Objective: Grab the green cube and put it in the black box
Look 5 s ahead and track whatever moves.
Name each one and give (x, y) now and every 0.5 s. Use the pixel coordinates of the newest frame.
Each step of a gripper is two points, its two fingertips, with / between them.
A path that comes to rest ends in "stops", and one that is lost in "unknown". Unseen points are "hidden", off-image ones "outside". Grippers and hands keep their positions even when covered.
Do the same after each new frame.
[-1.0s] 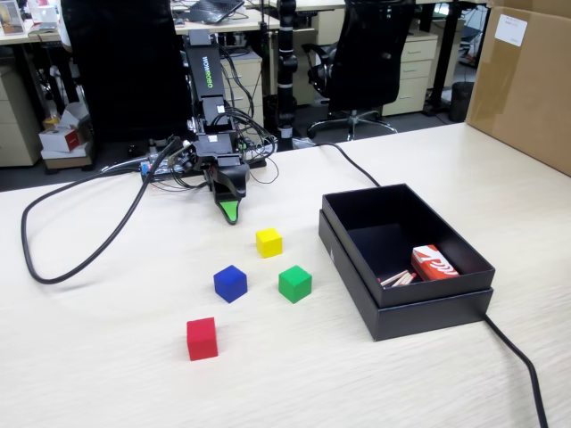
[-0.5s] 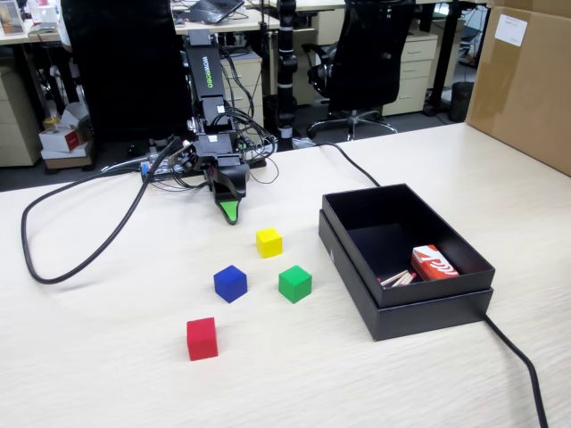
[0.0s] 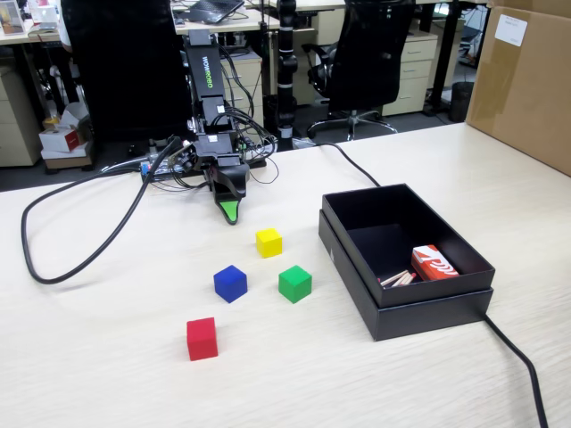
green cube: (295, 284) (295, 284) (295, 284) (295, 284) (295, 284) (295, 284) (295, 284) (295, 278) (293, 249) (345, 189) (364, 220)
black robot gripper: (233, 223)/(240, 196) (233, 223)/(240, 196) (234, 216)/(242, 192) (237, 203)/(247, 186) (242, 188)/(254, 180) (269, 209)/(293, 207) (280, 261)/(309, 275) (283, 275)/(308, 295) (287, 253)/(303, 265) (338, 198)/(359, 201) (356, 225)/(377, 228)

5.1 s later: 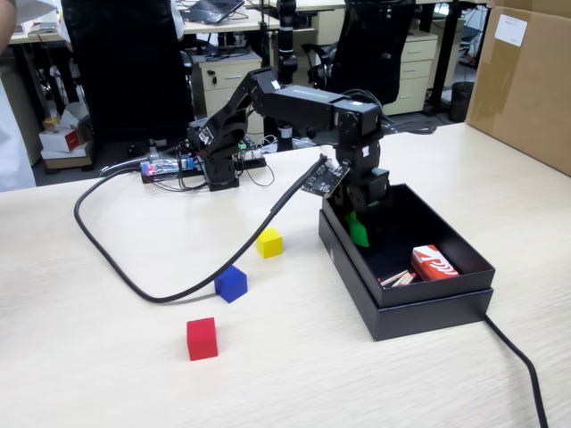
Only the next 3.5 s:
green cube: (365, 231) (366, 245) stops
black robot gripper: (357, 235)/(377, 239) (357, 241)/(379, 247) (352, 187)/(394, 179) (270, 151)/(287, 131) (228, 201)/(227, 188) (228, 221)/(225, 208) (228, 223)/(226, 202) (228, 223)/(226, 202)

